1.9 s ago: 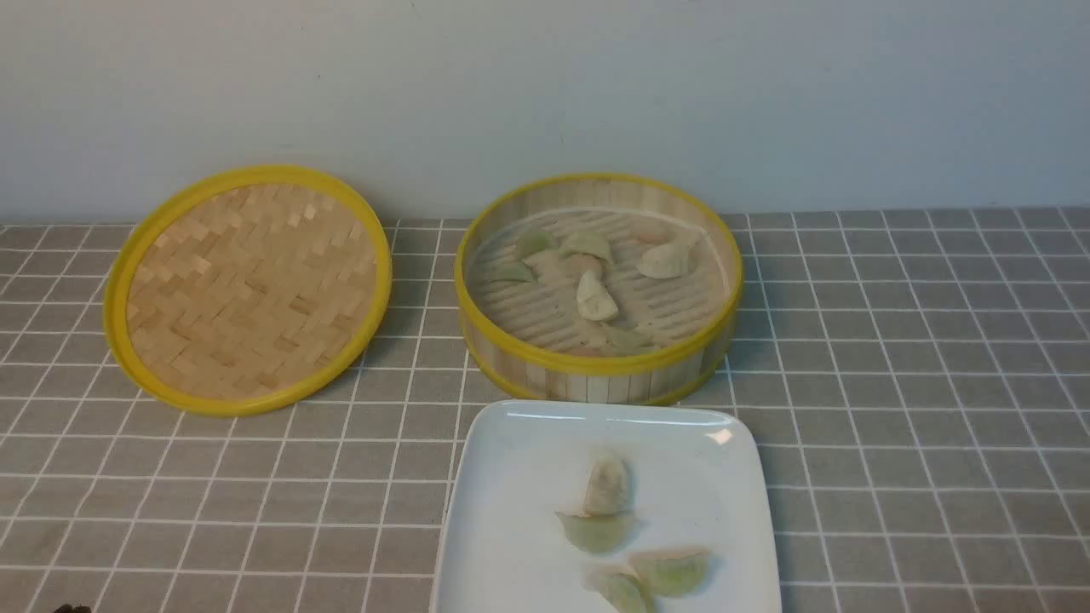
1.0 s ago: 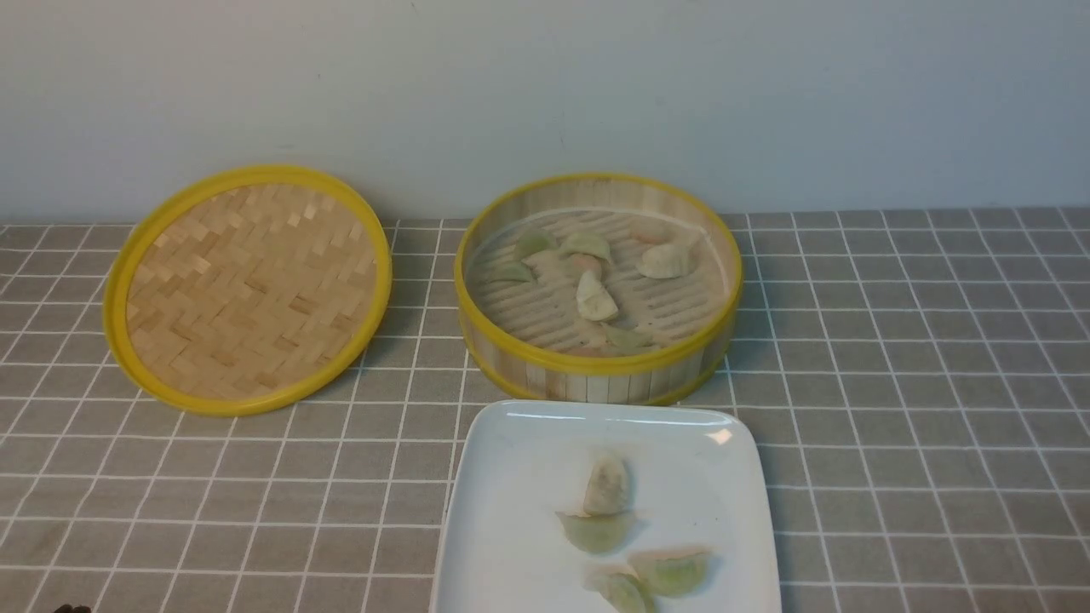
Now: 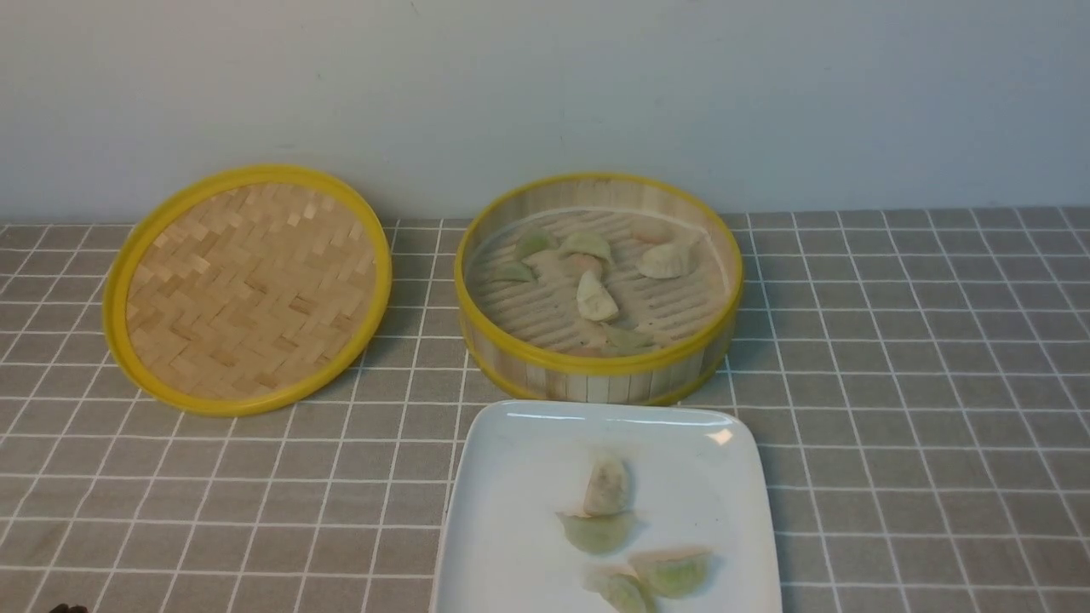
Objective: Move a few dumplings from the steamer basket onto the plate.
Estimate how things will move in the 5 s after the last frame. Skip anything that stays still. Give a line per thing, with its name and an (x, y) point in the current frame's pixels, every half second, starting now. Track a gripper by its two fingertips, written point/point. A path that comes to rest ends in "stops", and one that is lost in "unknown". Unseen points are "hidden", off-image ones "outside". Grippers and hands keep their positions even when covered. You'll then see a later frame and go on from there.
white dumpling: (664, 259) (664, 259) (664, 259) (664, 259) (664, 259) hidden hidden (717, 240) (727, 470) (700, 516) hidden
robot's left gripper: outside outside outside (134, 410)/(134, 410) (260, 426)/(260, 426) (261, 424)/(261, 424) (262, 420)/(262, 420) (276, 393)/(276, 393) (416, 240)/(416, 240) (509, 218)/(510, 218) (505, 240)/(533, 261)
robot's right gripper: outside outside (990, 77)/(991, 77) (745, 134)/(746, 134) (648, 227)/(674, 214) (637, 265)/(677, 237) (658, 269)/(678, 257) (682, 167)/(707, 157) (683, 447)/(708, 433) (661, 493)/(692, 482) (641, 510)/(705, 488)

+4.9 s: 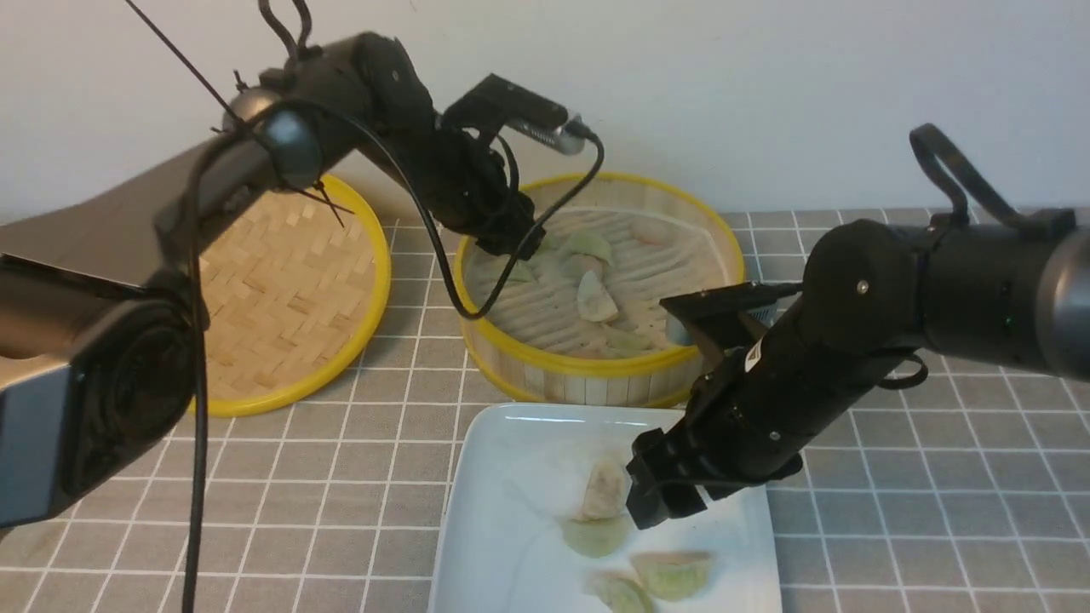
green dumpling: (509, 272) hidden hidden (497, 165) (414, 322) (460, 417) (506, 512) (533, 569) stops
robot's left gripper: (509, 233)/(534, 249) (509, 259)/(535, 285) (511, 275)/(522, 284) (499, 155)/(512, 163) (422, 308)/(440, 315) (533, 505)/(549, 517) (533, 511)/(587, 546) (470, 345)/(470, 345) (302, 404)/(302, 404) (283, 413)/(283, 413) (252, 434)/(252, 434)
robot's right gripper: (642, 508)/(705, 486) (641, 518)/(705, 497) (636, 540)/(702, 522) (668, 451)/(710, 437) outside outside outside outside outside stops

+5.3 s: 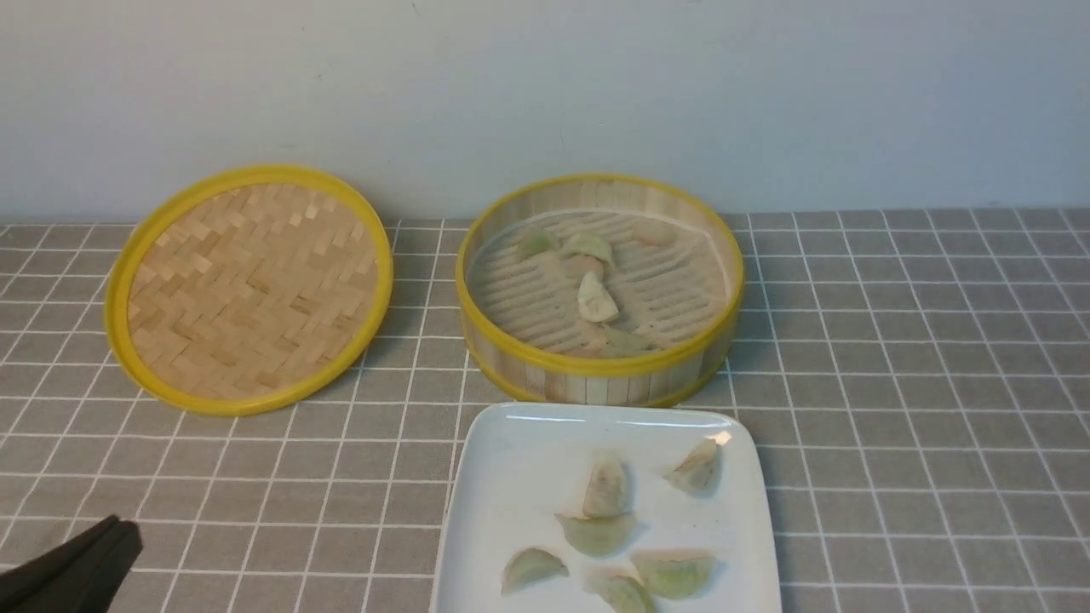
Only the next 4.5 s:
robot's left gripper: (142, 535)/(142, 535) outside stops

